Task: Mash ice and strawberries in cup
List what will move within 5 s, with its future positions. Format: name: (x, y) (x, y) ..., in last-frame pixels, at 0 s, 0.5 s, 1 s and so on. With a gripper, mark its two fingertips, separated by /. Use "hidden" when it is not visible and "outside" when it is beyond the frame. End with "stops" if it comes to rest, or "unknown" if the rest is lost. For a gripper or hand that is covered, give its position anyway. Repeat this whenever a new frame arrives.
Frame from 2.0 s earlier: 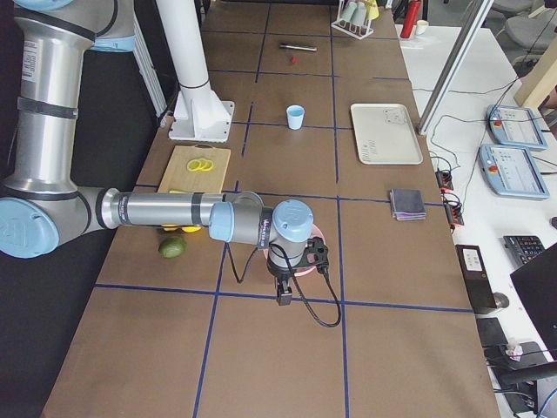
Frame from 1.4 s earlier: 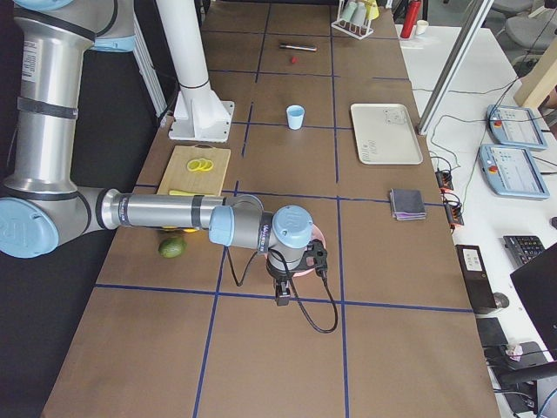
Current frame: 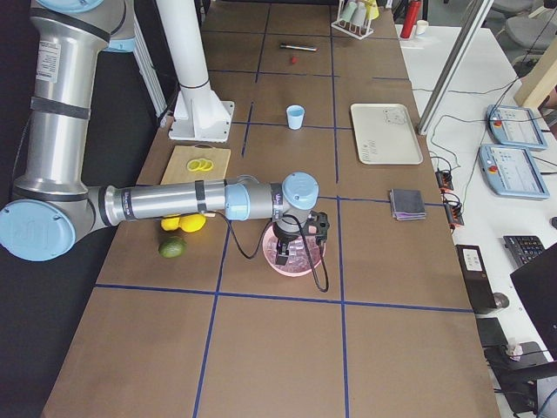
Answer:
clear ice cube: hidden hidden (279, 248) (279, 248) (279, 248) (281, 235) (287, 183) hidden hidden hidden hidden
robot's right gripper: (282, 233)/(279, 260) (287, 228)/(280, 251) (287, 231)/(279, 253) (286, 234)/(278, 255) (287, 239)/(281, 254) (286, 236)/(284, 243) (292, 183)/(290, 190) (295, 121)/(292, 126) (297, 104)/(295, 109) (293, 105)/(291, 110) (297, 97)/(289, 112)

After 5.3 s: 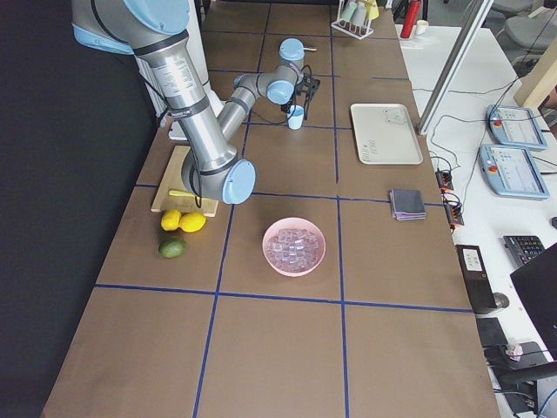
robot's right gripper: (298, 96)/(288, 113) (303, 115)/(294, 133) (303, 163)/(301, 183) (301, 208)/(304, 231) (297, 229)/(301, 253) (296, 237)/(299, 260) (293, 236)/(297, 259) (291, 240)/(293, 255) (290, 241)/(291, 248) (291, 222)/(292, 229) (304, 171)/(304, 178)

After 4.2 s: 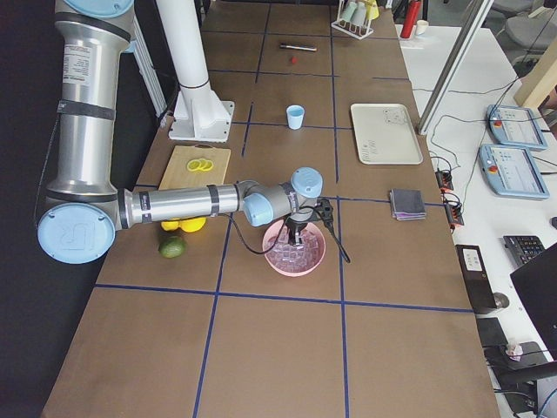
robot's right gripper: (289, 235)/(291, 242) (294, 207)/(295, 214) (306, 142)/(305, 148) (300, 105)/(298, 110) (297, 103)/(295, 108) (297, 101)/(294, 111) (301, 98)/(295, 115) (311, 131)/(305, 150) (309, 181)/(302, 203) (298, 222)/(290, 245) (301, 231)/(294, 253)

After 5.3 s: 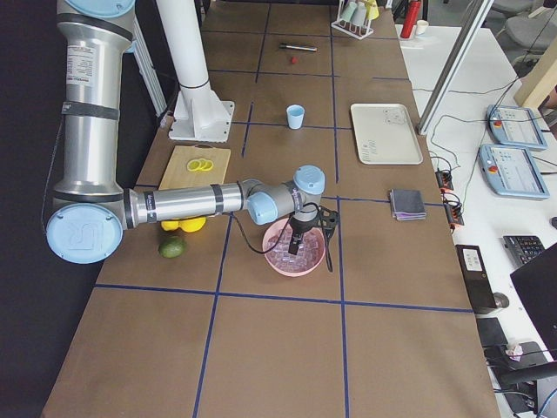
clear ice cube: (292, 253) (294, 244) (296, 234) (298, 224) (296, 181) (294, 134) (292, 106) hidden hidden hidden hidden
robot's left gripper: (300, 3)/(296, 7) (300, 2)/(295, 6) (300, 2)/(295, 6) (300, 2)/(295, 6) (300, 2)/(295, 6) (300, 2)/(295, 6) (299, 2)/(295, 7) (300, 3)/(295, 7) (299, 8)/(294, 12) (298, 27)/(294, 33) (296, 49)/(296, 57)
robot's right gripper: (300, 233)/(294, 253) (299, 237)/(293, 255) (298, 241)/(295, 249) (301, 220)/(299, 228) (304, 165)/(302, 173) (301, 112)/(297, 118) (296, 102)/(293, 107) (295, 102)/(291, 109) (299, 94)/(290, 110) (309, 106)/(299, 124) (314, 145)/(308, 166)

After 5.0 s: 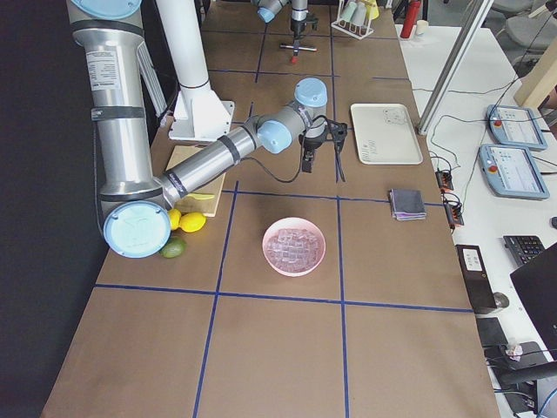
robot's left gripper: (296, 50)/(295, 58) (296, 55)/(295, 63) (295, 58)/(294, 66) (294, 63)/(294, 66) (301, 76)/(302, 77) (299, 97)/(300, 98) (298, 108)/(299, 109) (299, 103)/(301, 107) (311, 72)/(312, 74) (315, 47)/(312, 50) (314, 43)/(311, 48)
robot's right gripper: (314, 148)/(308, 170) (314, 172)/(311, 195) (314, 180)/(312, 204) (314, 183)/(313, 207) (311, 193)/(311, 218) (309, 195)/(310, 220) (309, 195)/(311, 220) (309, 195)/(311, 220) (307, 198)/(308, 224) stops

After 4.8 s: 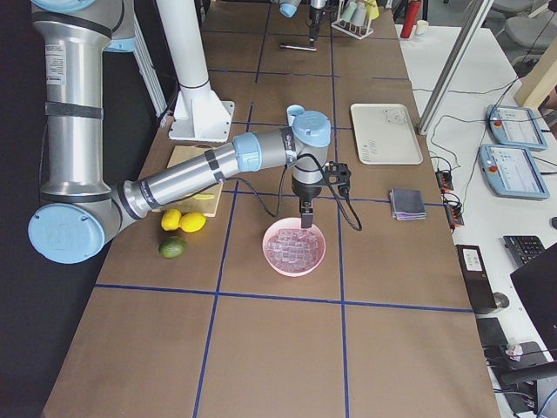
metal muddler with black tip: (298, 47) (298, 47) (298, 47) (298, 47) (298, 47) (299, 48) (301, 51) (304, 57) (305, 64) (305, 72) (304, 80)
robot's left gripper: (314, 43)/(311, 48) (314, 43)/(312, 49) (314, 44)/(312, 51) (311, 48)/(309, 55) (310, 50)/(309, 55) (311, 52)/(310, 54) (318, 52)/(317, 53) (315, 60)/(312, 60) (320, 54)/(316, 55) (315, 65)/(310, 66) (314, 73)/(309, 75)

